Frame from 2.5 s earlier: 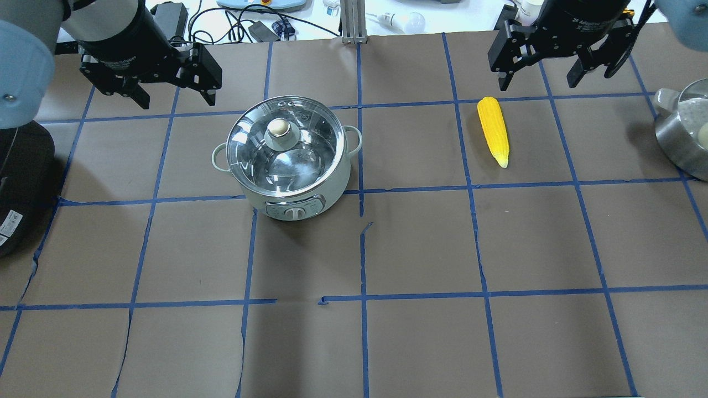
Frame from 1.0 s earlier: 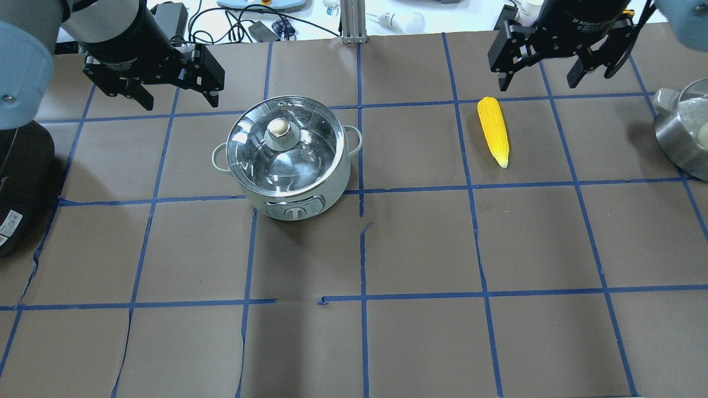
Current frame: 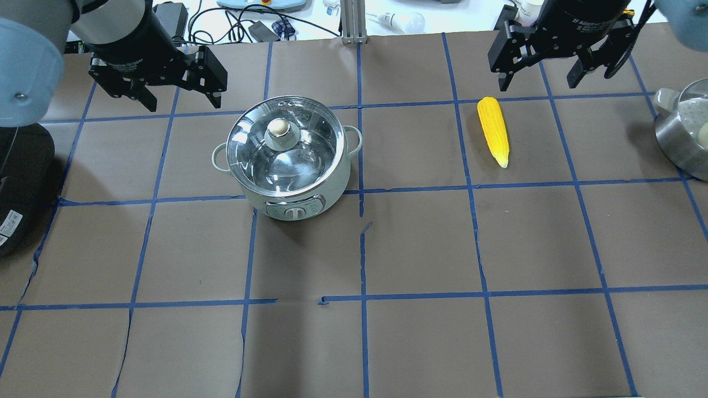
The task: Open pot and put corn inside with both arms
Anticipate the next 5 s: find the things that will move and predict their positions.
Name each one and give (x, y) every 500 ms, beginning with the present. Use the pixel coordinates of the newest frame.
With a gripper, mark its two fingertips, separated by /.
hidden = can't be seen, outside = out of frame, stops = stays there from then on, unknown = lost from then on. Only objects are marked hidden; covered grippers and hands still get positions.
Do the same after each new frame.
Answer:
glass pot lid: (284, 145) (284, 145) (284, 145) (284, 145) (284, 145) (284, 145) (284, 145) (284, 145) (278, 142) (249, 129) (199, 126)
robot's left gripper: (160, 108)/(218, 103) (202, 102)/(255, 96) (253, 109)/(299, 102) (264, 119)/(308, 115) (260, 122)/(304, 120) (264, 129)/(301, 127) (268, 133)/(299, 132) (271, 132)/(295, 131) (266, 126)/(289, 125) (229, 113)/(253, 111) (155, 112)/(179, 110)

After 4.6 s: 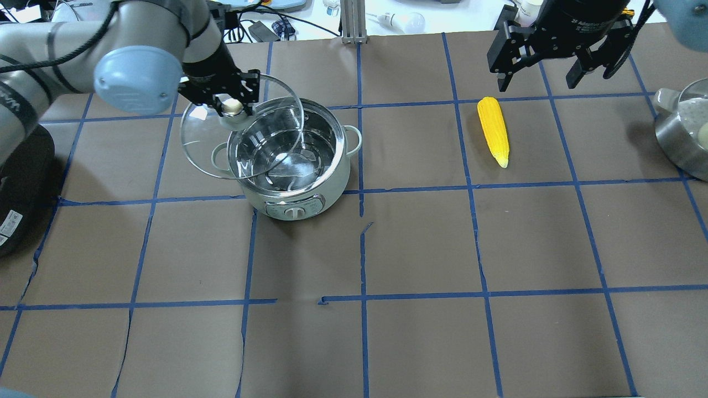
glass pot lid: (242, 126) (187, 132) (136, 158) (140, 169) (146, 181) (150, 191) stops
yellow corn cob: (493, 130) (493, 130) (493, 130) (493, 130) (493, 130) (493, 130) (493, 131) (492, 128) (464, 120) (406, 114) (343, 115)
robot's left gripper: (212, 111)/(236, 109) (142, 117)/(166, 116) (125, 154)/(146, 154) (141, 174)/(160, 175) (139, 180)/(158, 180) (137, 181)/(156, 180) (135, 177)/(155, 177) (125, 171)/(157, 170) (105, 146)/(143, 146) (104, 105)/(155, 102) (115, 104)/(173, 98)
robot's right gripper: (504, 86)/(568, 83) (504, 86)/(568, 84) (503, 94)/(563, 91) (495, 93)/(544, 91) (477, 100)/(515, 96) (477, 119)/(511, 115) (483, 125)/(513, 123) (485, 127)/(501, 126) (474, 105)/(488, 103) (409, 77)/(424, 76) (328, 104)/(343, 103)

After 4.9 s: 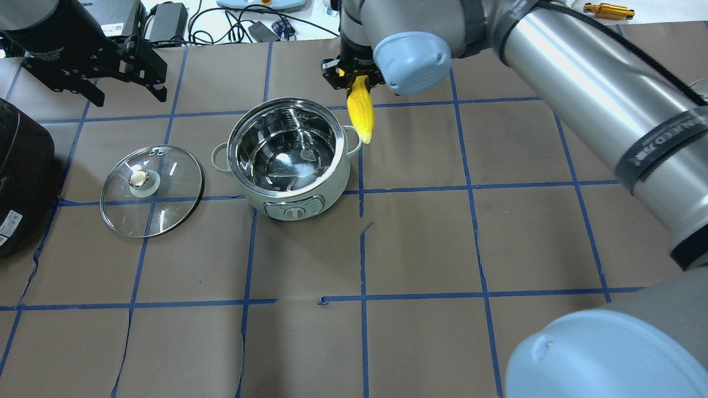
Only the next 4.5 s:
yellow corn cob: (360, 108) (317, 131) (291, 149) (289, 156) stops
robot's left gripper: (111, 104)/(168, 98) (129, 107)/(188, 102) (131, 109)/(190, 104) (129, 110)/(188, 106) (130, 110)/(189, 106) stops
robot's right gripper: (340, 99)/(356, 97) (291, 125)/(306, 124) (276, 142)/(293, 141) (272, 126)/(315, 125) (337, 77)/(385, 78) (453, 65)/(507, 62) (493, 69)/(551, 64) stops

